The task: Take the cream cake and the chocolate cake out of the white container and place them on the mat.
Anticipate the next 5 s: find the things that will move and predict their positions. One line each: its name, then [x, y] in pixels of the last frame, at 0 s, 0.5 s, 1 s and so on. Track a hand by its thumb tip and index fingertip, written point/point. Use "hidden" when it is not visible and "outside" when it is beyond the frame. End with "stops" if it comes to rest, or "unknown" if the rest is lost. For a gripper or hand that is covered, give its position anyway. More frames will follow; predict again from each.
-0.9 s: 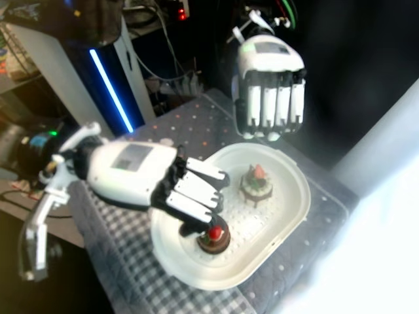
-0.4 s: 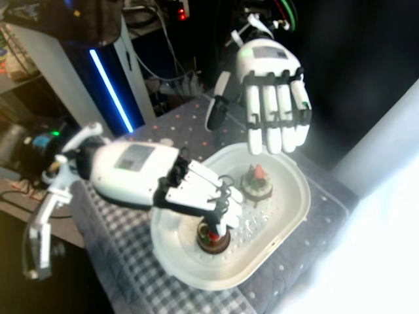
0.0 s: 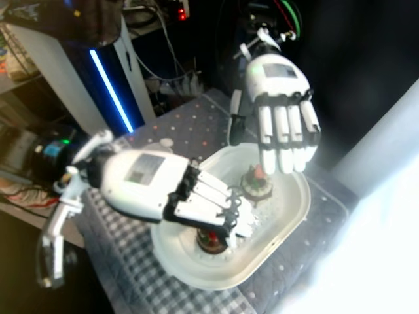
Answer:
chocolate cake with red cherry: [213, 236] [213, 236] [213, 236] [213, 236] [211, 239] [208, 243] [183, 228] [150, 184] [147, 178] [144, 173] [141, 168]
cream cake with strawberry: [256, 185] [256, 185] [256, 185] [256, 185] [254, 181] [253, 180] [255, 158] [234, 130] [217, 128] [201, 126] [188, 125]
left robot hand: [207, 190]/[252, 211] [212, 201]/[254, 226] [218, 207]/[256, 226] [221, 212]/[258, 226] [213, 224]/[232, 229] [208, 228]/[229, 234] [182, 208]/[204, 211] [148, 164]/[175, 162] [143, 153]/[172, 160] [139, 143]/[169, 158] [129, 133]/[157, 156]
right robot hand: [234, 143]/[268, 172] [234, 156]/[267, 195] [236, 164]/[264, 203] [241, 167]/[265, 207] [247, 179]/[261, 193] [245, 177]/[261, 192] [245, 157]/[258, 170] [223, 126]/[234, 131] [205, 117]/[224, 134] [187, 109]/[214, 137] [179, 100]/[210, 133]

